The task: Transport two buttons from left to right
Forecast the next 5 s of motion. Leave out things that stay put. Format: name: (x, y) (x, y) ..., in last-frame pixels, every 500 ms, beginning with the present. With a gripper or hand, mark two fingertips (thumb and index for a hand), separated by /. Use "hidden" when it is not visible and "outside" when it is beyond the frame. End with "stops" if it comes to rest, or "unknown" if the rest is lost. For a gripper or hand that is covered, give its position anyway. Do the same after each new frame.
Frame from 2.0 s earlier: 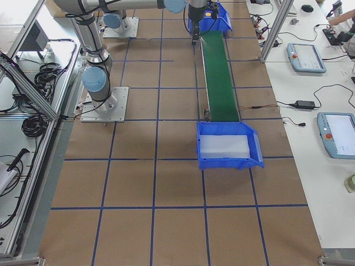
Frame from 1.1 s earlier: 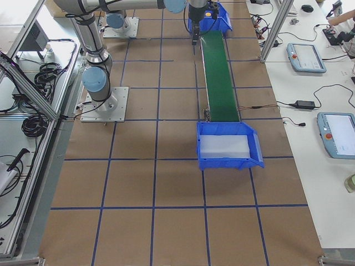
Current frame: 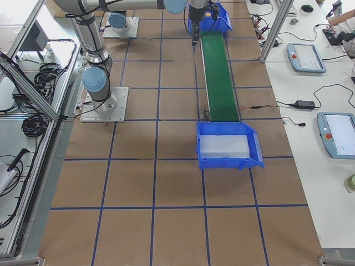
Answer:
right gripper: (212, 18)/(216, 19) (213, 18)/(216, 19) (213, 18)/(216, 19) (213, 18)/(216, 19) (213, 19)/(216, 20) (213, 19)/(216, 20) (212, 21)/(216, 22) (210, 25)/(216, 26) (209, 27)/(217, 28) (210, 25)/(217, 26) (212, 22)/(218, 25)

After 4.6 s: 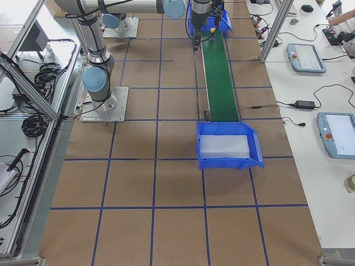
yellow-capped push button: (212, 34) (213, 35) (213, 36) (213, 38) (214, 39) hidden hidden hidden hidden hidden (215, 48)
left gripper: (195, 51)/(197, 46) (198, 51)/(199, 45) (200, 50)/(200, 45) (201, 50)/(203, 45) (202, 49)/(205, 44) (205, 50)/(210, 48) (208, 51)/(215, 53) (211, 52)/(219, 56) stops

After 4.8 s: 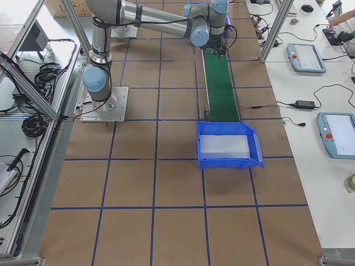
yellow-capped push button: (215, 48) (215, 49) (215, 50) (215, 51) (215, 53) (216, 54) (216, 55) (216, 56) (216, 57) stops
left gripper: (211, 53)/(219, 59) (211, 52)/(219, 57) (211, 51)/(220, 55) (211, 51)/(220, 54) (212, 52)/(221, 55) (211, 53)/(222, 56) (211, 55)/(223, 56) (211, 55)/(223, 56) (211, 51)/(220, 55) (201, 42)/(210, 49) (202, 44)/(207, 51)
human hand: (329, 22)/(328, 24) (329, 22)/(328, 24) (329, 22)/(328, 24) (329, 22)/(328, 24) (329, 22)/(328, 24) (329, 22)/(328, 24) (329, 22)/(328, 24) (331, 19)/(329, 21) (338, 10)/(334, 11) stops

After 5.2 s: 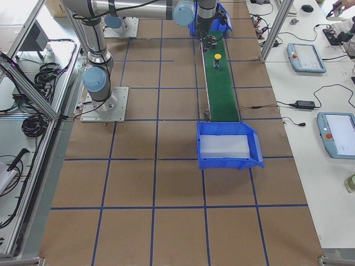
yellow-capped push button: (217, 60) (217, 62) (217, 63) (218, 65) (218, 66) (218, 68) (218, 69) (219, 71) (219, 72) (219, 73) (219, 75)
red-capped push button: (214, 41) (214, 42) (214, 44) (214, 45) (214, 47) (215, 48) (215, 49) (215, 51) (215, 52) stops
left gripper: (202, 45)/(206, 52) (202, 46)/(206, 53) (202, 47)/(207, 54) (201, 48)/(209, 55) (201, 48)/(210, 56) (200, 49)/(212, 58) (201, 50)/(213, 59) (202, 51)/(214, 60) (203, 52)/(216, 60) (204, 53)/(219, 60) (207, 59)/(222, 64)
right gripper: (216, 22)/(223, 24) (217, 22)/(223, 25) (217, 23)/(224, 26) (218, 24)/(224, 27) (218, 26)/(225, 28) (219, 27)/(226, 29) (220, 28)/(226, 30) (220, 28)/(227, 30) outside outside outside

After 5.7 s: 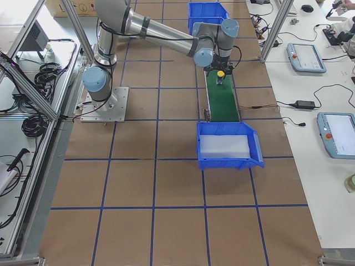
yellow-capped push button: (220, 78) (220, 79) (220, 81) (222, 81) (224, 85) (225, 107) (226, 129) (226, 147) (227, 148) stops
left gripper: (212, 76)/(227, 78) (213, 79)/(228, 81) (214, 81)/(229, 84) (218, 81)/(229, 83) (221, 84)/(229, 86) (221, 106)/(230, 108) (222, 128)/(231, 131) (222, 140)/(232, 142) (220, 113)/(233, 116) (218, 86)/(233, 89) (215, 73)/(232, 75)
human hand: (339, 11)/(336, 11) (339, 7)/(336, 8) (338, 5)/(335, 7) (333, 13)/(331, 15) (330, 20)/(327, 22) (331, 19)/(329, 21) (333, 19)/(330, 19) (334, 18)/(331, 18) outside outside outside

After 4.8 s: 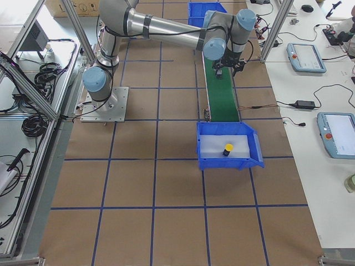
red-capped push button: (219, 71) (219, 72) (219, 73) (219, 75) (220, 77) (225, 83) (231, 89) (224, 108) (218, 126) (213, 139) (212, 138)
left gripper: (217, 73)/(234, 76) (214, 73)/(230, 74) (211, 73)/(226, 73) (212, 75)/(225, 75) (215, 78)/(224, 79) (221, 84)/(229, 85) (227, 89)/(235, 91) (221, 108)/(228, 111) (215, 126)/(222, 130) (211, 131)/(218, 137) (208, 107)/(220, 116)

